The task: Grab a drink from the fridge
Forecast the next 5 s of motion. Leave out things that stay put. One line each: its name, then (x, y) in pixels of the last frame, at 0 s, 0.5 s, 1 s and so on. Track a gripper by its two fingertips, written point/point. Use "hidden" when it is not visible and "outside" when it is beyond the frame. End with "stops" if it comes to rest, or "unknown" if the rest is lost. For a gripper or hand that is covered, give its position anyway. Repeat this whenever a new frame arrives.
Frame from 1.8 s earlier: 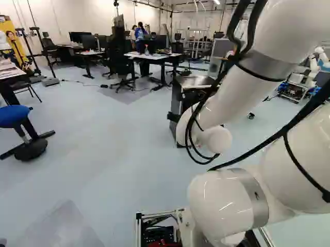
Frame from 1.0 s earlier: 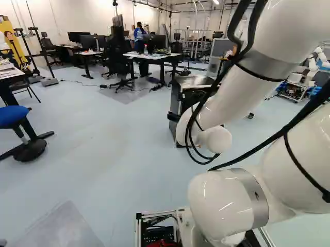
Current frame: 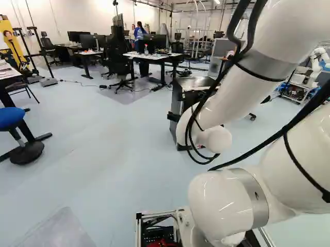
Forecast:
black mini fridge door: (200, 120) (200, 122) (200, 125) (200, 127) (199, 129) (198, 131) (199, 133) stops
robot's right gripper: (170, 113)/(193, 112) (170, 113)/(193, 112) (170, 113)/(193, 112) (170, 113)/(193, 112) (170, 113)/(193, 112) (170, 113)/(193, 112) (170, 113)/(193, 112) (170, 113)/(193, 112) (169, 109)/(191, 109) (165, 106)/(186, 107) (165, 104)/(185, 106)

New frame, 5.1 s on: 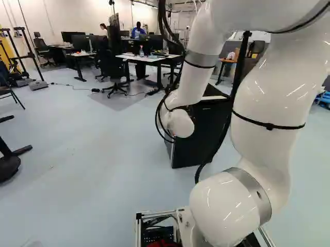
robot's right gripper: (165, 104)/(185, 107) (167, 105)/(187, 108) (171, 106)/(190, 111) (173, 105)/(191, 111) (174, 104)/(192, 111) (176, 103)/(193, 111) (176, 103)/(192, 111) (175, 103)/(192, 111) (176, 104)/(192, 112) (177, 104)/(193, 112) (179, 104)/(194, 113)

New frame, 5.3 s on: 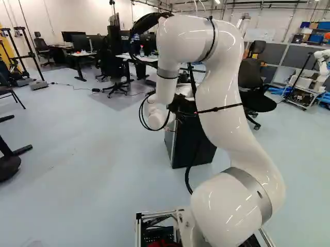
black mini fridge door: (199, 134) (200, 136) (200, 138) (200, 138) (200, 138) (201, 139) (202, 140) (204, 142) (205, 143) (207, 144) (210, 145)
robot's right gripper: (180, 105)/(195, 113) (181, 105)/(197, 115) (183, 106)/(198, 116) (185, 107)/(200, 118) (187, 109)/(202, 120) (189, 111)/(205, 123) (192, 113)/(208, 125) (195, 115)/(211, 127) (198, 118)/(215, 131) (203, 120)/(219, 134) (208, 122)/(223, 137)

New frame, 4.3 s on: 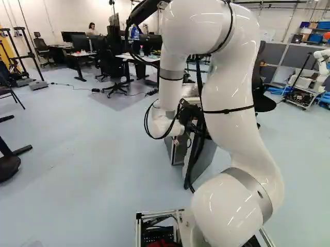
black mini fridge door: (206, 144) (209, 145) (212, 146) (215, 147) (218, 147) (221, 148) (225, 149) (228, 149) (230, 149) (234, 149) (237, 149)
robot's right gripper: (201, 119)/(217, 133) (206, 121)/(221, 136) (211, 123)/(225, 139) (216, 125)/(230, 142) (222, 126)/(234, 145) (228, 127)/(238, 146) (232, 127)/(241, 147) (236, 127)/(243, 146) (240, 127)/(245, 147) (244, 128)/(247, 148) (249, 130)/(248, 149)

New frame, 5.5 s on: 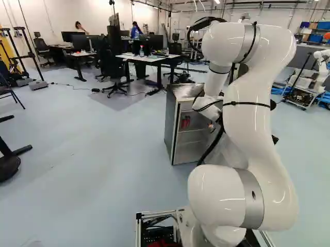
black mini fridge door: (240, 149) (243, 149) (246, 148) (249, 147) stops
robot's right gripper: (253, 130)/(251, 149) (260, 129)/(255, 148) (266, 129)/(260, 147) (273, 128)/(265, 146) (279, 128)/(269, 145) (279, 126)/(272, 145) (274, 120)/(277, 140) (269, 114)/(280, 134) (263, 110)/(280, 128) (257, 107)/(279, 122) (248, 108)/(271, 121)

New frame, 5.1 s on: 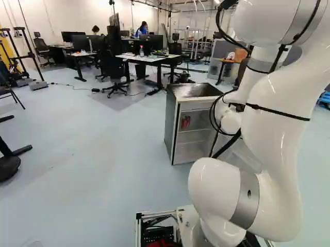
robot's right gripper: (246, 109)/(270, 121) (235, 112)/(259, 122) (220, 115)/(243, 122) (209, 119)/(230, 122) (199, 120)/(218, 120) (193, 123)/(210, 120) (192, 125)/(208, 123) (191, 128)/(206, 126) (189, 129)/(203, 127) (186, 127)/(201, 125) (185, 127)/(199, 125)

